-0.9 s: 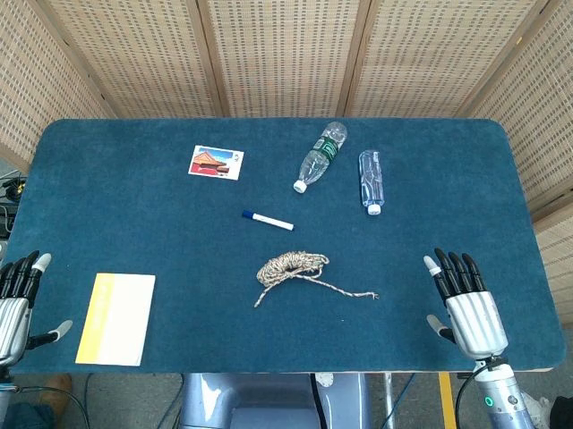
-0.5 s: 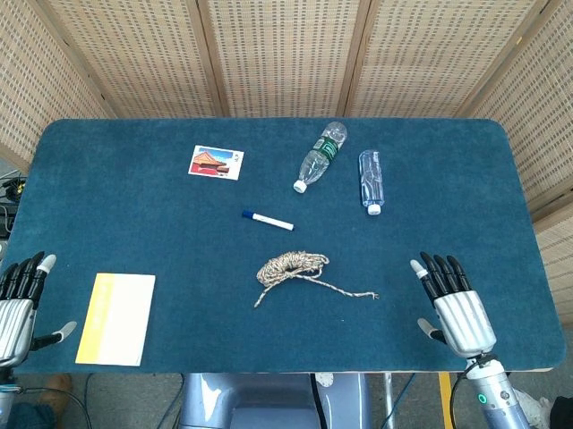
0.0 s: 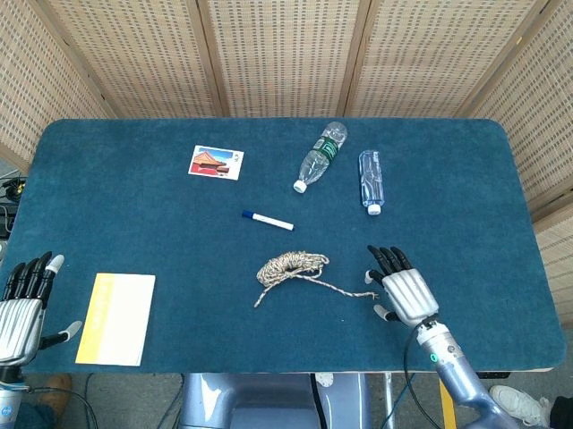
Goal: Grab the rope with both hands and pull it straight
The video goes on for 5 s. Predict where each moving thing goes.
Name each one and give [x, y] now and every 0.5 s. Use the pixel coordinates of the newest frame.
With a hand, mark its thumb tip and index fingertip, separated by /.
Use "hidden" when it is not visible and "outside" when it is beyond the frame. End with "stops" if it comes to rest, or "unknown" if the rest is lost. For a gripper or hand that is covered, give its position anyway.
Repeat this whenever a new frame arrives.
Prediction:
left robot hand: [81, 323]/[62, 256] [82, 323]/[64, 256] [85, 322]/[68, 256] [86, 322]/[71, 256] [87, 322]/[72, 256] [90, 323]/[76, 256] [130, 310]/[138, 256] [199, 302]/[230, 276] [244, 305]/[256, 296] [260, 308]/[271, 303] [262, 307]/[274, 307]
right robot hand: [375, 307]/[367, 282] [365, 299]/[360, 284] [362, 298]/[358, 288] [360, 298]/[357, 290] [360, 297]/[357, 292] [359, 297]/[358, 292] [360, 296]/[359, 292] stops

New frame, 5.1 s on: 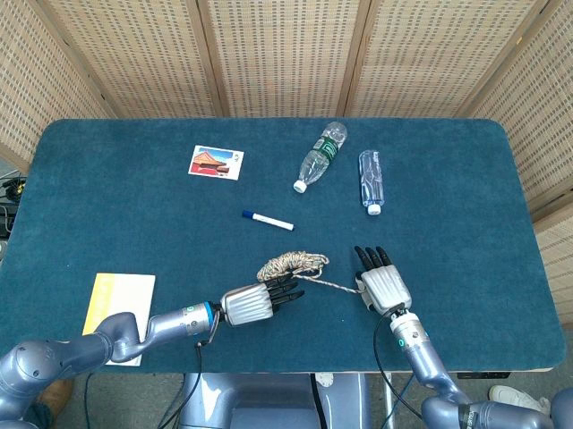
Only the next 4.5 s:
speckled beige rope bundle: [295, 269] [295, 269] [295, 269] [295, 269] [293, 267] [291, 266] [286, 265] [280, 271] stops
left robot hand: [262, 307]/[274, 307] [263, 305]/[272, 306] [263, 304]/[271, 305] [256, 297]/[265, 297] [231, 274]/[238, 270] [195, 257]/[202, 251] [155, 247]/[161, 242] [146, 253]/[153, 237] [122, 272]/[129, 215] [74, 306]/[62, 240]
right robot hand: [362, 293]/[361, 289] [362, 293]/[361, 289] [362, 293]/[361, 289] [363, 291]/[362, 287] [370, 283]/[368, 278] [393, 276]/[391, 270] [418, 275]/[417, 269] [424, 279]/[421, 263] [421, 293]/[414, 235] [432, 307]/[426, 248]

